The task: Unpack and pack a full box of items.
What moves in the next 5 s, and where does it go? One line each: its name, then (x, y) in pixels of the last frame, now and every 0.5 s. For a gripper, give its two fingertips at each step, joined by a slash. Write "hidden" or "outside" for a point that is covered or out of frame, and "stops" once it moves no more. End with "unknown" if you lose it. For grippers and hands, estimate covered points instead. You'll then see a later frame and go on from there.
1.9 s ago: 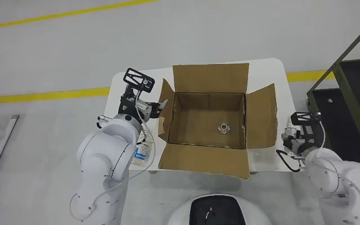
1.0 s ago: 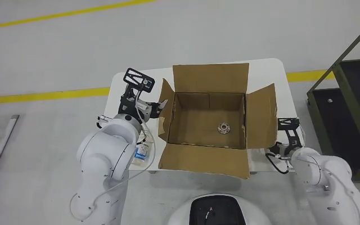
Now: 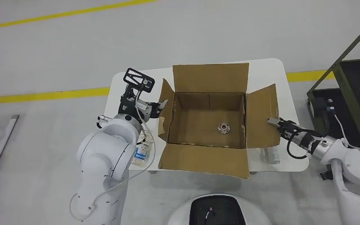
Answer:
robot's left gripper: (129, 84)/(169, 103) (129, 84)/(169, 103) (129, 84)/(169, 103) (129, 84)/(169, 103) (119, 90)/(159, 107) stops
robot's right gripper: (267, 120)/(268, 121) (265, 111)/(265, 111) (269, 97)/(281, 103) (262, 90)/(304, 85) (225, 112)/(228, 111) (222, 115)/(222, 114) (224, 112)/(224, 112) (227, 113)/(227, 113) (217, 119)/(229, 111) (217, 123)/(234, 113) (220, 124)/(233, 116)

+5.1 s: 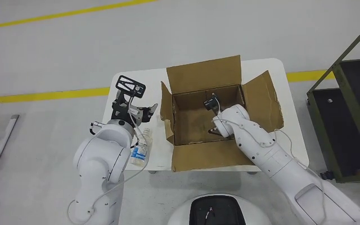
round metal flange: hidden hidden hidden hidden (212, 106) (212, 105) (252, 78) (304, 102) (295, 129) (288, 137) (286, 139)
robot's right gripper: (220, 124)/(233, 116) (219, 125)/(230, 118) (222, 122)/(224, 121) (213, 112)/(215, 111) (213, 104)/(214, 104) (213, 104)/(214, 104) (254, 77)/(254, 78) (307, 101)/(309, 102) (295, 130)/(298, 131) (288, 137)/(292, 137) (278, 126)/(298, 128)

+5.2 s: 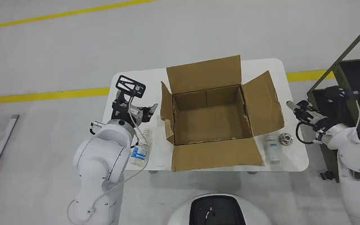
robot's left gripper: (119, 90)/(159, 107) (119, 90)/(159, 107) (136, 80)/(173, 99) (168, 100)/(168, 101) (161, 105)/(162, 105) (141, 82)/(163, 96) (115, 112)/(143, 136) (118, 116)/(146, 138) (129, 143)/(154, 153) (123, 145)/(148, 154) (132, 148)/(145, 154)
robot's right gripper: (286, 103)/(298, 106) (302, 89)/(302, 89) (263, 95)/(263, 95) (258, 99)/(258, 99) (258, 103)/(258, 103) (271, 92)/(271, 92) (270, 94)/(270, 94) (266, 95)/(266, 95) (264, 98)/(264, 98) stops

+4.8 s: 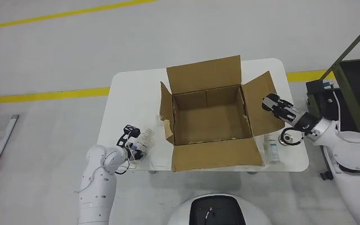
clear bottle with blue and white label: (141, 145) (134, 136) (149, 115) (163, 94) (189, 88) (203, 88) (207, 91) (207, 101) (194, 113) (194, 116) (193, 122)
robot's left gripper: (129, 147)/(147, 155) (127, 138)/(141, 145) (130, 107)/(147, 119) (158, 95)/(174, 109) (176, 94)/(191, 108) (211, 99)/(222, 96) (209, 101)/(219, 96) (207, 112)/(220, 106) (188, 127)/(204, 120) (188, 129)/(204, 123) (187, 137)/(202, 129)
robot's right gripper: (262, 99)/(262, 99) (262, 97)/(262, 97) (257, 98)/(257, 98) (255, 101)/(256, 101) (262, 98)/(262, 98) (273, 95)/(273, 95) (273, 96)/(273, 96) (267, 96)/(267, 96) (266, 96)/(266, 96) (263, 92)/(263, 92) (254, 96)/(254, 96)

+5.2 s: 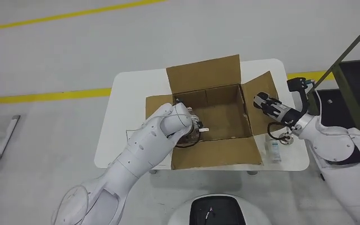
robot's left gripper: (188, 137)/(203, 130) (183, 136)/(209, 124) (187, 126)/(219, 118) (174, 110)/(209, 104) (138, 107)/(173, 95) (117, 116)/(148, 98) stops
robot's right gripper: (253, 98)/(254, 98) (253, 98)/(253, 98) (252, 96)/(252, 96) (256, 95)/(256, 95) (256, 97)/(256, 97) (285, 85)/(285, 85) (305, 128)/(305, 128) (297, 131)/(297, 131) (281, 139)/(287, 138) (273, 146)/(289, 144) (268, 149)/(283, 146)

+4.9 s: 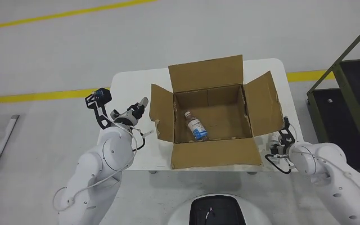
small white spray bottle: (273, 148) (271, 148) (275, 141) (289, 118) (257, 117) (224, 116) (208, 117) (207, 118) (212, 119) (209, 120) (209, 121)
robot's right gripper: (269, 148)/(284, 146) (266, 150)/(282, 148) (268, 148)/(277, 147) (301, 113)/(309, 113) (256, 115)/(261, 109) (211, 120)/(217, 115) (206, 121)/(213, 118) (198, 123)/(211, 115) (212, 98)/(221, 93) (312, 96)/(313, 96) (303, 138)/(313, 135)

